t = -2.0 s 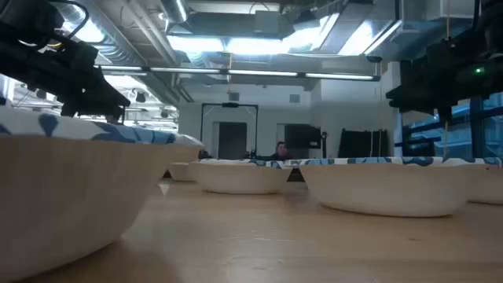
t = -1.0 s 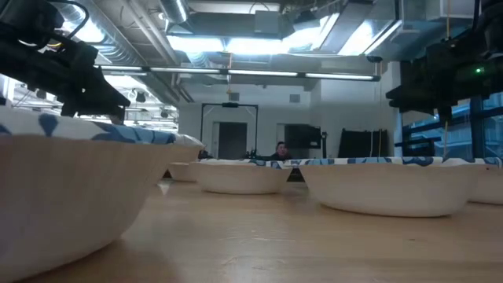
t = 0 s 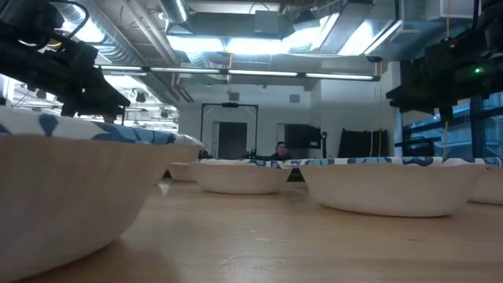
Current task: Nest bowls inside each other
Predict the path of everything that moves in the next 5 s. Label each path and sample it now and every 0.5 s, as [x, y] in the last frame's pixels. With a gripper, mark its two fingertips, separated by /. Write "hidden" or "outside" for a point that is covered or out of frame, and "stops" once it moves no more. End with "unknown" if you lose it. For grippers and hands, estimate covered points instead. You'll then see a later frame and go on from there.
robot's right gripper: [390, 96]/[394, 103] [390, 96]/[394, 102] [390, 89]/[394, 95] [390, 82]/[393, 89] [388, 77]/[393, 91] [390, 59]/[390, 78] [382, 59]/[383, 72] [369, 109]/[369, 120] [375, 154]/[366, 156] [369, 180]/[362, 175] [359, 172]/[358, 172]

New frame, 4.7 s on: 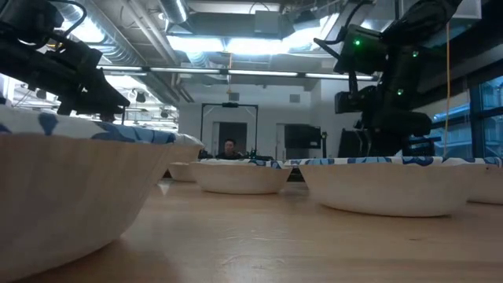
blue-patterned paper bowl: [241, 175] [241, 175] [241, 175] [241, 175] [255, 173] stops
blue-patterned paper bowl: hidden hidden [299, 123] [275, 109] [263, 134] [257, 162] [255, 168] stops
blue-patterned paper bowl: [390, 185] [390, 185] [390, 185] [390, 185] [390, 185] [390, 185] [390, 185] [390, 185] [389, 184] [389, 184] [380, 174]
robot's right gripper: [364, 177]/[360, 174] [359, 172]/[358, 172] [320, 116]/[319, 116] [289, 81]/[289, 81] [273, 120]/[272, 121] [273, 125]/[272, 126] [319, 121]/[313, 124] [355, 147]/[351, 150] [364, 164]/[358, 167] [361, 168]/[358, 169] [361, 161]/[360, 161]

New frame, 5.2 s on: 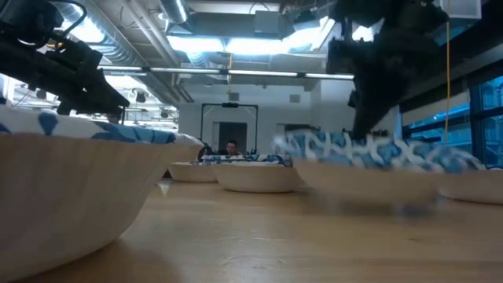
blue-patterned paper bowl: [375, 167] [283, 99] [273, 131] [265, 153] [260, 160] [257, 165] stops
robot's right gripper: [354, 136]/[354, 136] [298, 83]/[298, 84] [288, 118]/[288, 118] [283, 131]/[283, 132] [281, 130]/[284, 132] [328, 120]/[327, 125] [418, 124]/[420, 130] [462, 142]/[468, 144] [452, 146]/[458, 148] [423, 137]/[433, 148] [448, 155]/[456, 160]

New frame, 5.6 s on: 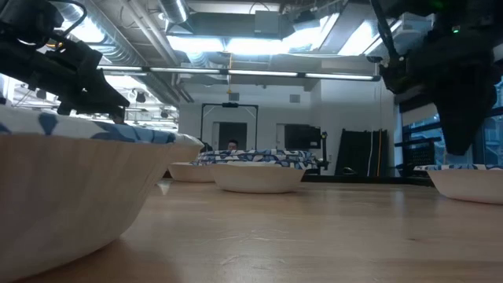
blue-patterned paper bowl: [481, 183] [481, 183] [481, 183] [481, 183] [480, 182] [464, 175] [421, 156] [354, 133] [280, 105] [263, 123] [259, 135]
robot's right gripper: [458, 154]/[463, 156] [462, 153]/[466, 157] outside outside outside outside [454, 147]/[454, 147] [378, 121]/[378, 121] [288, 89]/[288, 89] [280, 114]/[280, 114] [283, 131]/[281, 132]

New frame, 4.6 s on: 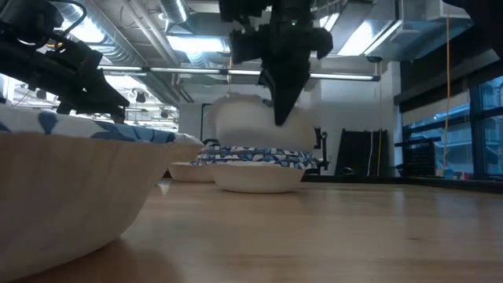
blue-patterned paper bowl: [263, 129] [259, 137] [256, 150] [255, 157] stops
robot's left gripper: [122, 112]/[128, 106] [122, 112]/[128, 106] [122, 112]/[128, 106] [122, 112]/[129, 106] [123, 111]/[128, 106] [138, 106]/[142, 103] [163, 107]/[167, 108] [187, 124]/[191, 125] [197, 125]/[202, 126] [200, 128]/[205, 129] [194, 159]/[197, 165]
robot's right gripper: [281, 122]/[281, 122] [283, 130]/[281, 132] [280, 107]/[275, 111] [278, 69]/[277, 76] [312, 75]/[313, 82] [313, 65]/[315, 74] [313, 68]/[316, 77] [313, 69]/[316, 77] [315, 73]/[317, 81] stops

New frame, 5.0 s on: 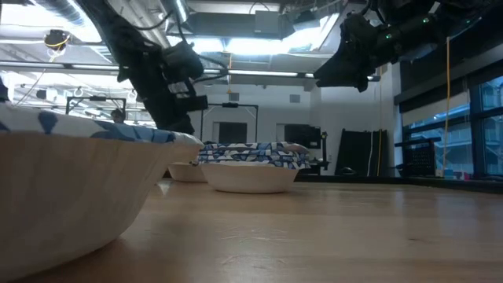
blue-patterned paper bowl: [193, 171] [193, 171] [192, 170] [189, 169] [185, 169] [187, 167] [198, 158] [220, 136] [243, 99] [255, 85] [244, 133]
robot's left gripper: [194, 159]/[197, 165] [194, 162]/[196, 168] [196, 165]/[197, 168] [194, 165]/[195, 168] [194, 166]/[195, 167] [194, 166]/[194, 166] [209, 141]/[209, 142] [221, 114]/[221, 114] [247, 54]/[247, 54] [262, 58]/[262, 58] [255, 110]/[255, 110]
robot's right gripper: [316, 74]/[318, 82] [316, 75]/[318, 83] [319, 81]/[321, 88] [319, 81]/[321, 88] [319, 81]/[321, 88] [319, 81]/[321, 88] [319, 82]/[321, 89] [329, 101]/[333, 105] [338, 112]/[341, 116] [345, 119]/[347, 122] [346, 119]/[347, 122]

